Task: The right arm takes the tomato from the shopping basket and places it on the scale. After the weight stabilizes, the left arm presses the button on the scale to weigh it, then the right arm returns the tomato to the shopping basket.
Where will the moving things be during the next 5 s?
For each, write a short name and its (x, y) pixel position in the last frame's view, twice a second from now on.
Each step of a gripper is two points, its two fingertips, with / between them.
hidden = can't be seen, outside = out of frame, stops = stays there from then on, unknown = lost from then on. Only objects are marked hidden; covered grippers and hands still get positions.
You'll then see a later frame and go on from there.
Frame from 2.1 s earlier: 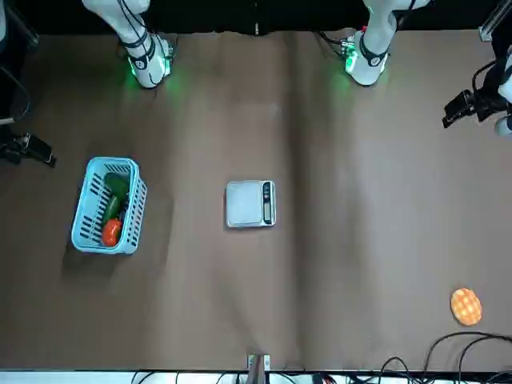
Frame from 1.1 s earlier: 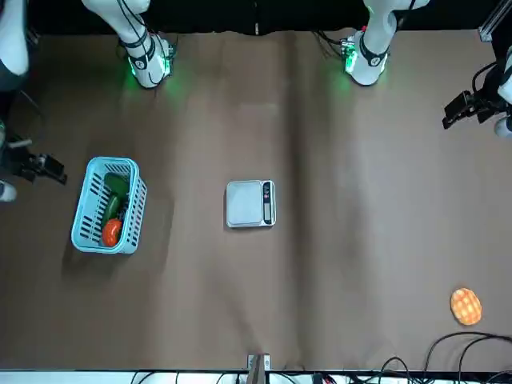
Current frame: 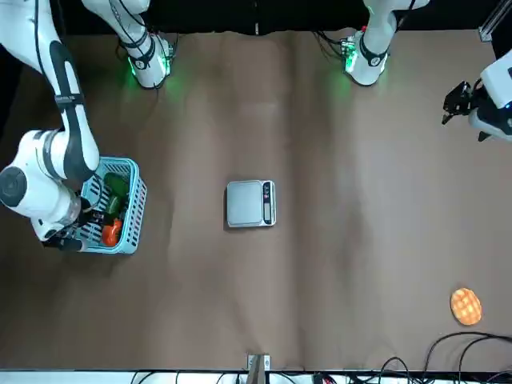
red tomato: (112, 232) (112, 232) (112, 232) (112, 232) (112, 232) (112, 232) (103, 228) (113, 224) (168, 215) (221, 205) (236, 202)
left gripper: (113, 219)/(112, 224) (117, 225)/(116, 230) (120, 231)/(118, 234) (120, 231)/(118, 234) (120, 231)/(118, 234) (120, 230)/(118, 234) (112, 224)/(109, 229) (121, 211)/(117, 221) (175, 201)/(171, 212) (225, 194)/(221, 205) (239, 192)/(236, 203)
right gripper: (444, 117)/(443, 124) (422, 126)/(422, 137) (418, 128)/(418, 138) (442, 187)/(439, 189) (419, 200)/(416, 200) (409, 202)/(405, 202) (392, 202)/(388, 201) (388, 198)/(384, 198) (365, 200)/(361, 200) (337, 207)/(333, 207) (321, 213)/(317, 213)

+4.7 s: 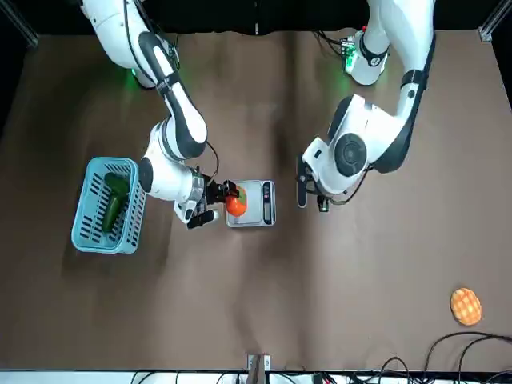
left gripper: (239, 192)/(235, 202) (239, 193)/(236, 203) (238, 194)/(234, 205) (235, 195)/(230, 206) (189, 195)/(185, 208) (143, 195)/(141, 209) (104, 180)/(102, 195) (86, 154)/(86, 166) (78, 154)/(77, 163) (71, 152)/(70, 160) (68, 153)/(67, 162)
right gripper: (325, 211)/(321, 211) (317, 214)/(313, 214) (300, 211)/(296, 211) (284, 208)/(280, 208) (280, 208)/(276, 208) (276, 207)/(272, 207) (272, 207)/(269, 207) (271, 206)/(268, 206) (270, 203)/(267, 203) stops

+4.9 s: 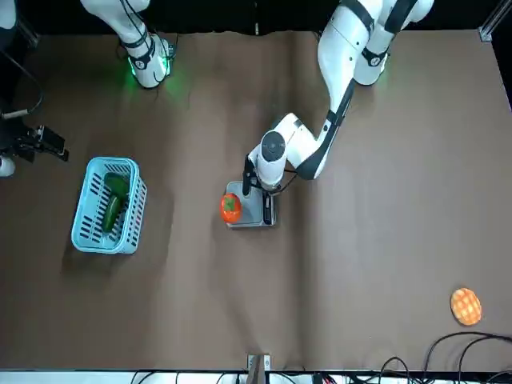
red tomato: (230, 208) (230, 208) (230, 208) (230, 208) (230, 208) (230, 208) (230, 208) (230, 208) (230, 208) (231, 209) (220, 213)
left gripper: (68, 153)/(66, 162) (69, 153)/(67, 162) (113, 165)/(112, 173) (160, 178)/(159, 185) (199, 190)/(199, 197) (218, 198)/(217, 204) (225, 200)/(222, 208) (229, 201)/(226, 210) (231, 201)/(227, 210) (234, 201)/(229, 210) (224, 206)/(219, 214)
right gripper: (268, 197)/(266, 197) (278, 215)/(274, 215) (315, 223)/(310, 223) (364, 230)/(359, 230) (428, 218)/(423, 223) (421, 173)/(419, 183) (416, 169)/(416, 179) (421, 160)/(422, 170) (428, 152)/(429, 161) (432, 140)/(434, 148) (443, 129)/(445, 136)

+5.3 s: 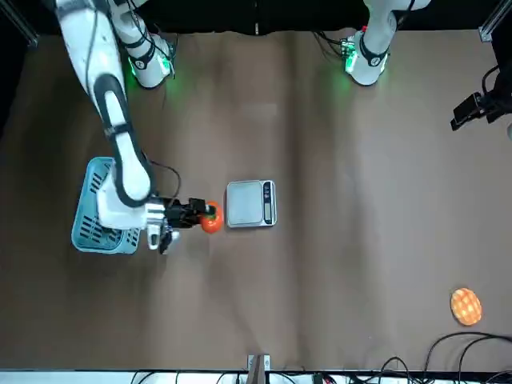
red tomato: (211, 217) (148, 211) (105, 214) (97, 211) (99, 212) (109, 214) (111, 213) (113, 213) (114, 213) (117, 217) (118, 218)
left gripper: (215, 210)/(211, 218) (154, 202)/(149, 211) (115, 203)/(110, 213) (109, 204)/(104, 212) (109, 211)/(105, 215) (119, 214)/(115, 217) (120, 214)/(117, 217) (122, 214)/(119, 217) (123, 214)/(120, 217) (125, 213)/(120, 218) (109, 222)/(106, 227)
right gripper: (451, 123)/(454, 130) (447, 121)/(449, 129) (446, 118)/(447, 126) (438, 120)/(440, 128) stops

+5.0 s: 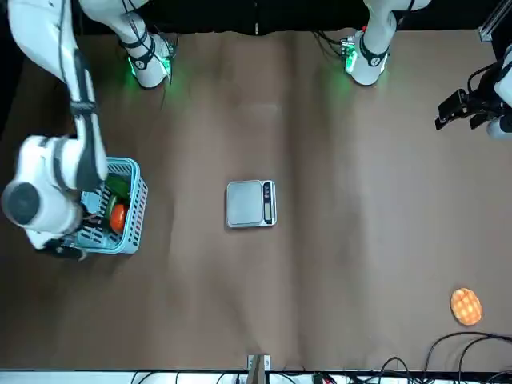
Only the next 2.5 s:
left gripper: (109, 222)/(106, 227) (80, 201)/(79, 211) (71, 170)/(69, 177) (64, 158)/(63, 165) (60, 152)/(58, 160) (58, 151)/(56, 159)

